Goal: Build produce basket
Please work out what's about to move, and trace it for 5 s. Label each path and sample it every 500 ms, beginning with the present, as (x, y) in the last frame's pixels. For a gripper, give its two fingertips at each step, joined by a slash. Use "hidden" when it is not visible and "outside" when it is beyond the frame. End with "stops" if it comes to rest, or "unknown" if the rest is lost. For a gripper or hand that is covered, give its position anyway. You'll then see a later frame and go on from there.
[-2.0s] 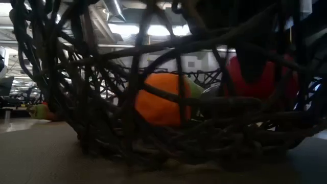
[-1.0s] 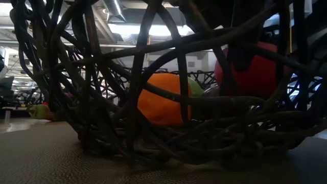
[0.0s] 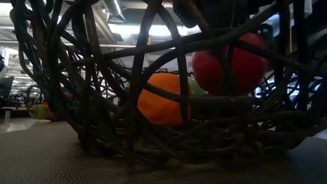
red pomegranate: (229, 65) (239, 76) (248, 87) (254, 95) stops
right gripper: (224, 64)/(239, 61) (216, 59)/(248, 58) (208, 53)/(256, 55) (192, 40)/(251, 42) (211, 20)/(240, 5) (184, 30)/(215, 25) (176, 56)/(210, 57) (176, 76)/(209, 79) (174, 89)/(206, 90) (173, 99)/(200, 100) (174, 104)/(192, 105)

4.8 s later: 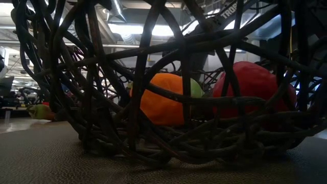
dark purple eggplant: (178, 101) (178, 101) (178, 101) (178, 101) (178, 101) (178, 101) (177, 101) (174, 101) (170, 100) stops
green grape bunch: hidden hidden hidden (175, 78) (177, 45) (199, 27) (215, 38) (213, 67) (209, 69) (207, 69) (205, 68)
right gripper: (173, 103)/(195, 104) (177, 105)/(189, 105) (177, 104)/(188, 104) (173, 83)/(185, 83) (174, 43)/(186, 43) (191, 29)/(203, 24) (204, 44)/(215, 37) (203, 75)/(213, 67) (197, 76)/(209, 68) (195, 75)/(207, 67) (194, 73)/(206, 66)

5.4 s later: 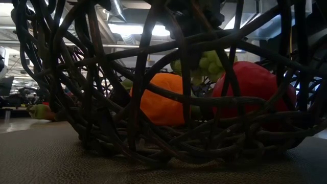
green grape bunch: (204, 67) (201, 67) (201, 67) (201, 68) (200, 69) (199, 70) (197, 72) (193, 72) (189, 72) (186, 71) (183, 70)
right gripper: (193, 71)/(205, 65) (192, 71)/(204, 65) (191, 71)/(204, 65) (191, 71)/(204, 66) (191, 72)/(203, 66) (189, 71)/(207, 66) (188, 71)/(210, 66) (184, 69)/(208, 65) (178, 68)/(203, 63) (175, 64)/(199, 60) (173, 60)/(195, 57)

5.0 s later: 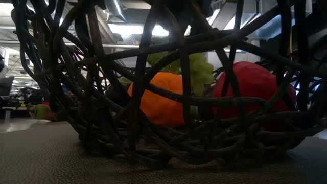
dark purple eggplant: (165, 100) (165, 100) (165, 100) (165, 100) (165, 100) (160, 99) (157, 100) stops
green grape bunch: (183, 70) (191, 72) (194, 77) (195, 81) (193, 77) (189, 83) (186, 89) stops
left gripper: outside outside outside outside outside outside outside outside (110, 27)/(122, 31) (115, 47)/(133, 52) (118, 57)/(136, 61)
right gripper: (173, 60)/(195, 57) (182, 63)/(205, 58) (190, 69)/(212, 64) (196, 72)/(216, 68) (190, 60)/(212, 57) (186, 57)/(204, 62) (183, 31)/(197, 36) (182, 22)/(193, 29) (185, 39)/(195, 41) (187, 55)/(198, 56) (185, 68)/(197, 68)

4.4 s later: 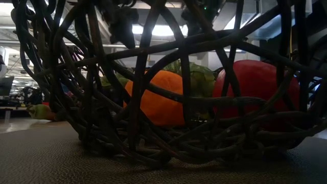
left gripper: (114, 45)/(132, 50) (118, 55)/(135, 59) (116, 67)/(136, 69) (108, 79)/(129, 80) (97, 86)/(120, 88) (89, 91)/(114, 92) (82, 96)/(108, 97) (76, 103)/(102, 104) (74, 109)/(99, 110) (74, 112)/(97, 113) (76, 113)/(94, 113)
right gripper: (187, 52)/(197, 53) (188, 65)/(200, 65) (179, 75)/(190, 76) (177, 78)/(188, 79) stops

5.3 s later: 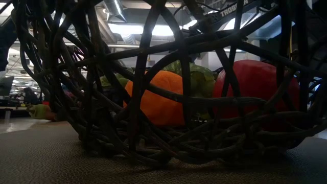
red grape bunch: (84, 108) (84, 108) (84, 108) (84, 108) (83, 89) (83, 70) (82, 51) (105, 30) (119, 18) hidden hidden
left gripper: (78, 113)/(91, 113) (79, 113)/(90, 113) (79, 113)/(90, 113) (79, 112)/(90, 112) (79, 91)/(91, 92) (79, 71)/(91, 71) (79, 50)/(92, 51) (102, 26)/(116, 27) (115, 11)/(130, 12) outside outside
right gripper: (177, 78)/(188, 79) (177, 78)/(188, 79) (177, 78)/(188, 79) (177, 78)/(188, 79) (180, 65)/(191, 67) (183, 53)/(194, 55) (186, 41)/(197, 43) (193, 31)/(204, 32) (197, 25)/(208, 26) outside outside

